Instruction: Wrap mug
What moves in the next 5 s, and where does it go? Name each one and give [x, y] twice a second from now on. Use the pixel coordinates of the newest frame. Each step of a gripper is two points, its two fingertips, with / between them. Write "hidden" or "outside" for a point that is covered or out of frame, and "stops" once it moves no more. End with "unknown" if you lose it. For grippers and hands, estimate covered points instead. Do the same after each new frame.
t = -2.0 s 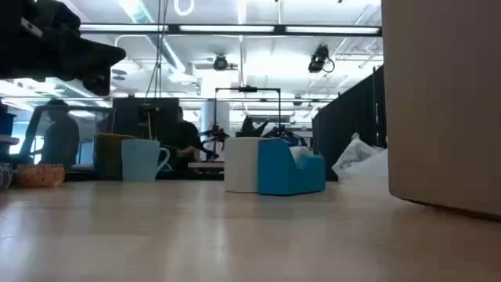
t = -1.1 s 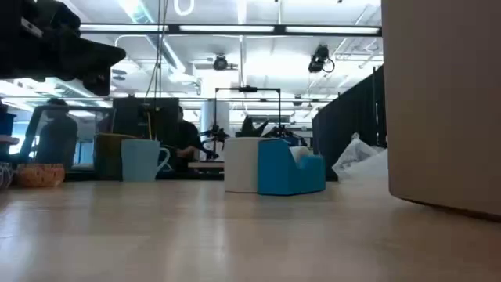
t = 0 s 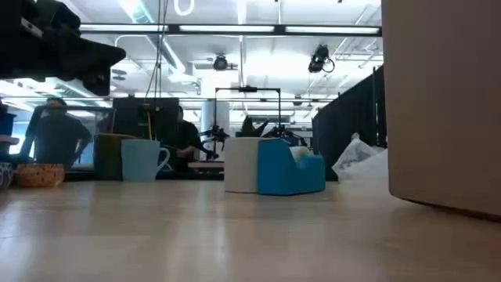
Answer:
cardboard box: [454, 102] [454, 102] [454, 102] [454, 102] [454, 102] [454, 102] [454, 102] [454, 102] [449, 101] [435, 72] [350, 20]
left gripper: [125, 53]/[123, 55] [124, 31]/[121, 32] outside outside outside outside [198, 42]/[196, 44] [217, 50]/[215, 53] [220, 52]/[218, 55] [215, 44]/[213, 47] [203, 65]/[201, 68]

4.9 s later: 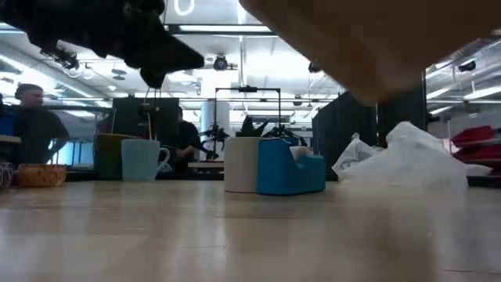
cardboard box: [372, 20] [262, 23] [280, 63] [280, 83] [275, 93] [280, 98] [280, 98] [280, 98] [280, 98] [269, 96] [263, 96]
left gripper: [204, 61]/[202, 63] [198, 81]/[196, 85] [198, 78]/[196, 81] [205, 63]/[202, 66] [212, 47]/[209, 50] [213, 29]/[211, 31] [210, 7]/[207, 9] stops
right gripper: outside outside [305, 45]/[310, 47] [291, 50]/[296, 52] [282, 61]/[287, 62] [286, 67]/[292, 67] [286, 59]/[297, 59] outside [391, 89]/[398, 83] [358, 99]/[364, 97] [373, 106]/[382, 101]

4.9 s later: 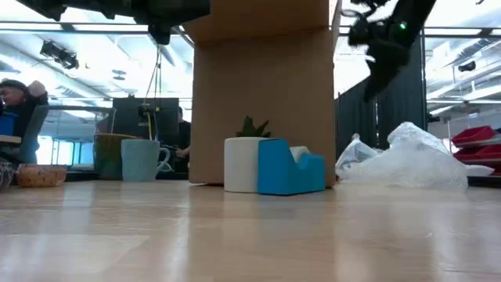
bubble wrap sheet: [409, 161] [409, 161] [416, 166] [416, 163] [411, 162] [405, 163] [399, 169] [403, 161] [409, 153] [413, 154] [420, 154]
left gripper: [211, 7]/[208, 9] [211, 2]/[209, 5] outside outside outside [110, 16]/[106, 0] [119, 33]/[109, 13] [163, 37]/[156, 18] [231, 65]/[237, 41] [300, 119]/[322, 84] [332, 184]/[342, 177]
right gripper: [365, 101]/[372, 96] [406, 128]/[424, 121] [418, 157]/[435, 146] [416, 126]/[420, 125] outside [426, 125]/[431, 122] [424, 164]/[431, 162] outside outside outside outside

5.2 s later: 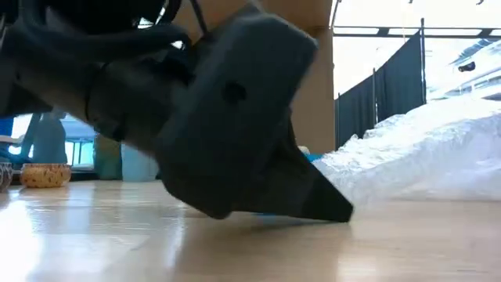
bubble wrap sheet: [423, 154] [384, 106] [311, 116] [239, 125] [250, 145] [321, 153] [340, 161] [333, 181] [333, 182] [318, 177] [304, 173]
left gripper: [344, 210]/[351, 214] outside outside outside outside outside outside outside outside outside [205, 233]/[129, 280]
right gripper: outside outside outside [360, 33]/[365, 39] [409, 30]/[414, 36] outside outside outside [415, 31]/[419, 25] outside outside

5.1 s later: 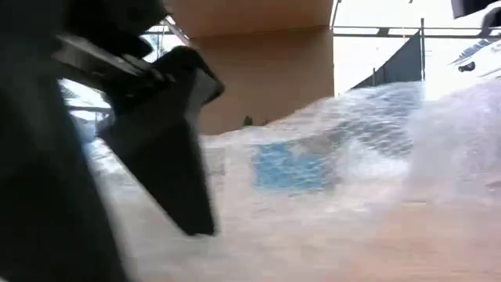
cardboard box: [259, 96] [259, 96] [259, 96] [259, 96] [259, 96] [259, 96] [259, 96] [262, 95] [268, 94] [277, 93] [288, 93]
bubble wrap sheet: [301, 172] [250, 157] [247, 155] [247, 157] [250, 166] [250, 179] [250, 192] [250, 195] stops
left gripper: [205, 233]/[129, 280] [33, 164]/[0, 184] [80, 56]/[19, 61] [190, 112]/[197, 97] [161, 120]/[171, 103] [118, 49]/[128, 42] [118, 68]/[128, 68] [133, 106]/[144, 105] [145, 127]/[163, 124] [155, 128]/[173, 124] [145, 119]/[156, 117]
right gripper: outside [427, 107]/[433, 109] [424, 114]/[429, 112] [456, 53]/[462, 57] outside outside outside outside outside outside outside

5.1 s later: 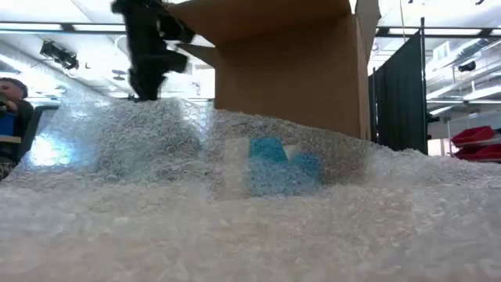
bubble wrap sheet: [250, 197] [250, 197] [250, 199] [250, 199] [250, 199] [250, 200] [250, 200] [250, 201] [243, 203] [239, 209] [250, 213]
light blue mug: [143, 161] [143, 161] [143, 161] [143, 161] [143, 161] [180, 96] [216, 32] [275, 56] [273, 110] [179, 109] [143, 96]
left gripper: [142, 118]/[152, 116] [121, 139]/[136, 138] [127, 152]/[144, 150] [136, 157]/[147, 155] [135, 157]/[142, 155] outside outside outside [277, 110]/[285, 97] [145, 119]/[158, 108] [95, 99]/[110, 92]

